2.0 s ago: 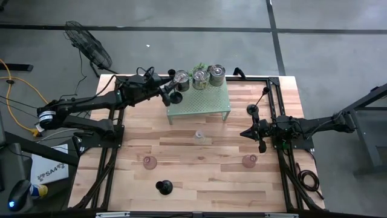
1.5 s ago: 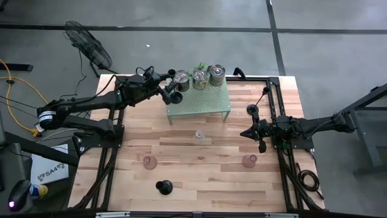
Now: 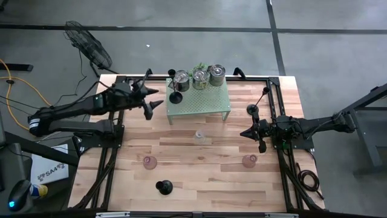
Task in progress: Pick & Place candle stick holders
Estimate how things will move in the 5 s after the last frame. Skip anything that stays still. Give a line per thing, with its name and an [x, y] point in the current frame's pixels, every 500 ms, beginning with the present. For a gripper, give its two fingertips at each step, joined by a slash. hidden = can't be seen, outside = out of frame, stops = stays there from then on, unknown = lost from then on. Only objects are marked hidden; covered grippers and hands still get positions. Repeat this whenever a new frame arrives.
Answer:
robot's left gripper: [158, 91]/[163, 101] [159, 101]/[161, 111] [158, 101]/[161, 111] [158, 102]/[161, 112] [155, 101]/[157, 112] [151, 105]/[151, 116] stops
robot's right gripper: [240, 135]/[240, 134] [240, 135]/[240, 134] [240, 135]/[240, 135] [240, 134]/[240, 134] [240, 134]/[240, 134] [240, 134]/[240, 134] [240, 121]/[240, 121] [245, 119]/[245, 119] [248, 120]/[248, 120] [246, 118]/[250, 118] [256, 110]/[261, 110]

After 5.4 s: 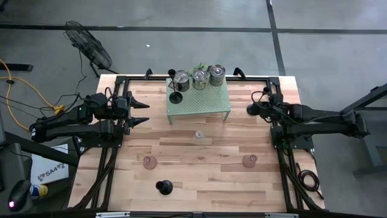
black metal candlestick holder: [258, 102] [258, 102] [257, 101] [252, 97] [244, 89] [233, 84] [224, 82] stops
robot's right gripper: [259, 102]/[264, 102] [258, 95]/[262, 96] [259, 95]/[260, 96] [257, 91]/[257, 91] [255, 76]/[255, 76] [236, 72]/[236, 72] [220, 76]/[220, 76] [217, 75]/[217, 75] [218, 75]/[218, 75] [217, 76]/[218, 75] [219, 75]/[225, 71]

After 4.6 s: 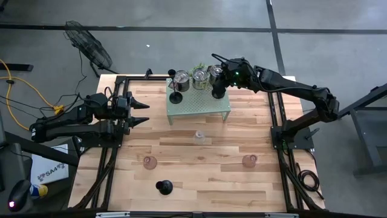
robot's left gripper: [149, 107]/[149, 118] [149, 107]/[148, 119] [147, 107]/[146, 118] [147, 109]/[146, 121] [147, 116]/[145, 126] [150, 125]/[146, 135] [151, 131]/[147, 141] [150, 137]/[148, 149] [155, 152]/[153, 164] [156, 168]/[152, 179] [157, 171]/[153, 183]
robot's right gripper: [217, 76]/[219, 75] [222, 75]/[228, 71] [232, 75]/[237, 71] [237, 89]/[242, 84] [240, 101]/[245, 95] [242, 116]/[247, 111] [237, 126]/[239, 121] [237, 128]/[238, 124] stops

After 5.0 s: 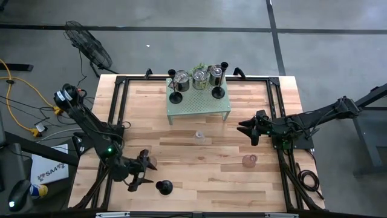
black metal candlestick holder: [164, 187] [164, 187] [164, 187] [164, 187] [168, 183] [179, 172] [192, 142] [195, 104] [199, 89] [199, 90] [203, 97]
robot's left gripper: [157, 171]/[153, 183] [163, 178]/[158, 190] [169, 179]/[164, 192] [169, 184]/[166, 191] [167, 186]/[167, 187] [181, 172]/[181, 172] [196, 140]/[196, 140] [196, 93]/[196, 93] [199, 82]/[199, 82] [196, 83]/[197, 83] [202, 88]/[202, 88]

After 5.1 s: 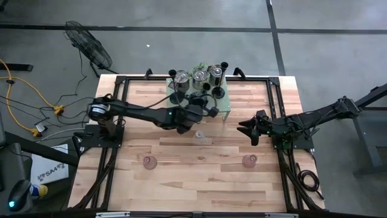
black metal candlestick holder: [204, 99] [203, 91] [201, 88] [201, 88] stops
robot's left gripper: [205, 87]/[205, 87] [205, 82]/[205, 82] [204, 80]/[204, 80] [203, 79]/[204, 79] [202, 79]/[203, 79] [199, 78]/[205, 80] [196, 79]/[205, 83] [193, 90]/[202, 96] [171, 117]/[177, 126] [154, 139]/[156, 149] [143, 154]/[143, 163]

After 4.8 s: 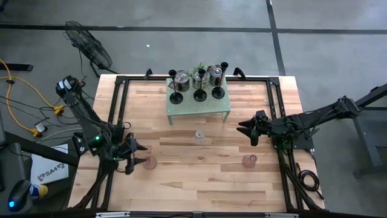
pink glass candlestick holder: [149, 162] [149, 162] [150, 162] [151, 161] [151, 161] [151, 160] [151, 160] [155, 155] [171, 142] [176, 122] [182, 109]
robot's left gripper: [147, 150]/[148, 160] [142, 154]/[141, 163] [145, 155]/[144, 165] [148, 156]/[147, 166] [151, 156]/[151, 166] [153, 155]/[153, 165] [153, 157]/[153, 163] [157, 151]/[158, 156] [172, 138]/[174, 142] [180, 114]/[183, 119] [180, 99]/[183, 102]

